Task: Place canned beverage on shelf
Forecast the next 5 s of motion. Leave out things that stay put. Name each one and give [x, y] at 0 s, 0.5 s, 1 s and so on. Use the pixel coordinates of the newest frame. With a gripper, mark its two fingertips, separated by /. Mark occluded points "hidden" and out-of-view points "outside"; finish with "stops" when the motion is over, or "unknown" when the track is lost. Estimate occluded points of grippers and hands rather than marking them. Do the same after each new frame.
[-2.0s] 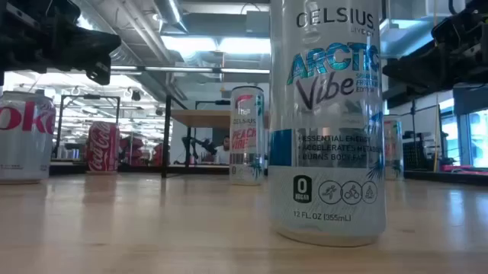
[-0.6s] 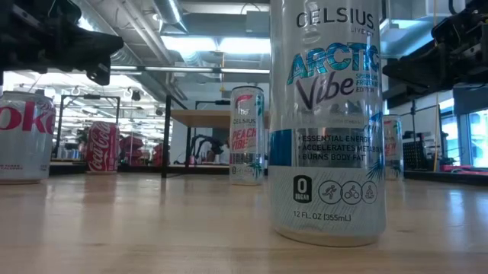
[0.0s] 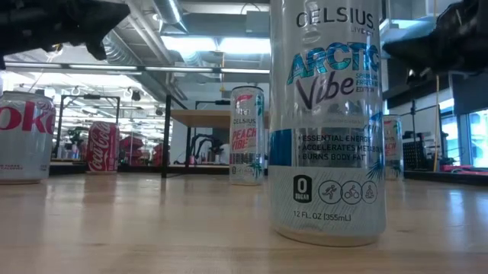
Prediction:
Celsius Peach Vibe can: [247, 135] [247, 135] [247, 135] [247, 135] [247, 135] [247, 135] [249, 127] [255, 91] hidden hidden hidden
robot's left gripper: [130, 9]/[130, 9] [164, 8]/[164, 8] [174, 21]/[174, 21] stops
robot's right gripper: [385, 41]/[385, 41] [343, 37]/[343, 37] [287, 40]/[287, 42] [257, 46]/[262, 55] [243, 74]/[249, 81] [239, 98]/[245, 103] [236, 118]/[241, 120] [263, 47]/[264, 55] [299, 31]/[301, 37] [308, 63]/[310, 68] [311, 71]/[311, 74]

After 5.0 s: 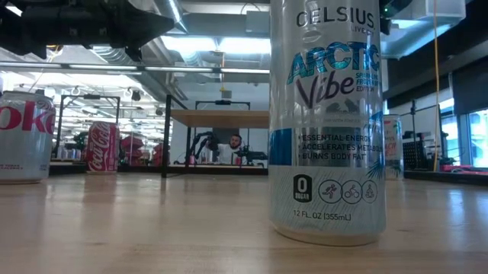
Celsius Peach Vibe can: [390, 147] [390, 147] [390, 147] [390, 147] [390, 147] [390, 147] [390, 147] [390, 147] [397, 129] [405, 122] [377, 123]
robot's right gripper: [311, 71]/[311, 74] [311, 77]/[310, 82] [317, 62]/[318, 70] [351, 69]/[359, 78] [375, 101]/[386, 99] [378, 119]/[389, 116] [382, 128]/[392, 124] [390, 130]/[395, 128] [397, 108]/[399, 109] [409, 95]/[406, 98] [383, 92]/[372, 100]

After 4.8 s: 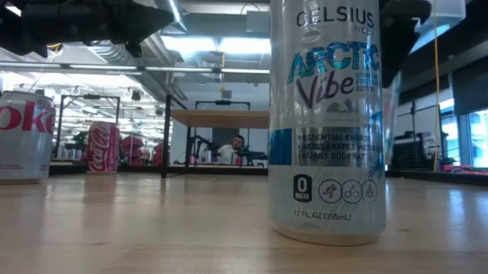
Celsius Peach Vibe can: [379, 117] [375, 132] [370, 132] [367, 132] [367, 132] [367, 132] hidden hidden hidden hidden hidden
robot's right gripper: [384, 86]/[377, 94] [381, 102]/[369, 109] [384, 73]/[365, 89] [371, 54]/[354, 78] [363, 78]/[341, 100] [350, 98]/[339, 109] [328, 37]/[322, 47] [316, 38]/[319, 45] [310, 60]/[314, 66] [307, 47]/[314, 56] [326, 4]/[323, 23]

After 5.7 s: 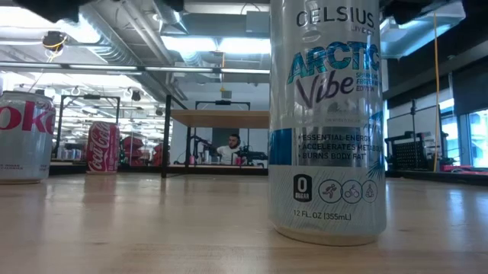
Celsius Arctic Vibe can: [326, 108] [326, 108] [326, 108] [339, 108] [360, 108] [319, 100] [275, 99] [273, 118] stops
robot's left gripper: outside outside outside [296, 31]/outside [300, 32]/outside [251, 8]/outside [236, 50]/[228, 32] [248, 79]/[239, 67] [208, 70]/[194, 64] [218, 108]/[216, 105] [231, 98]/[229, 93]
robot's right gripper: outside/[325, 20] outside/[338, 12] outside/[325, 25] outside/[316, 50] outside/[304, 51] [319, 19]/[288, 50] [280, 49]/[258, 69] [276, 67]/[252, 88] [304, 66]/[283, 93] [304, 93]/[302, 104] [271, 101]/[278, 110]

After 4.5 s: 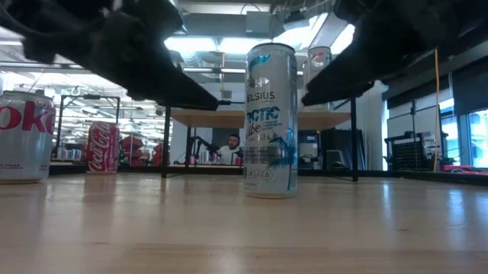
Celsius Arctic Vibe can: [271, 120] [271, 120] [266, 123] [269, 123] [276, 123] [280, 123] [282, 123] [283, 124] [284, 124] [285, 102] [271, 37]
robot's left gripper: [218, 108]/[216, 105] [231, 98]/[229, 93] [233, 86]/[228, 78] [234, 100]/[236, 95] [251, 114]/[252, 109] [254, 110]/[253, 103] [255, 108]/[254, 102] [253, 112]/[252, 106] [253, 112]/[252, 107] [239, 104]/[235, 97] [231, 99]/[224, 90]
robot's right gripper: [304, 93]/[302, 104] [271, 101]/[278, 110] [253, 94]/[262, 104] [252, 92]/[257, 103] [263, 100]/[265, 111] [271, 75]/[273, 92] [262, 67]/[265, 86] [262, 69]/[269, 83] [277, 77]/[281, 89] [280, 50]/[278, 60] outside/[272, 6]

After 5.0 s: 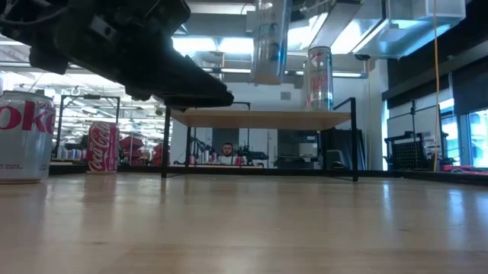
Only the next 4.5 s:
Celsius Arctic Vibe can: [271, 37] [284, 59] [285, 73] [284, 83] stops
robot's left gripper: [231, 99]/[224, 90] [223, 101]/[213, 92] [225, 102]/[217, 95] [227, 105]/[218, 101] [227, 105]/[218, 100] [227, 105]/[218, 100] [228, 104]/[219, 100] [219, 91]/[209, 82] [225, 69]/[216, 55] [222, 67]/[212, 54]
robot's right gripper: outside/[272, 6] [284, 29]/[285, 36] [285, 53]/[287, 60] [284, 60]/[285, 66] [284, 61]/[286, 67] [288, 51]/[292, 56] [319, 10]/[319, 28] [392, 25]/[387, 45] [450, 12]/[453, 33] [483, 68]/[486, 74]

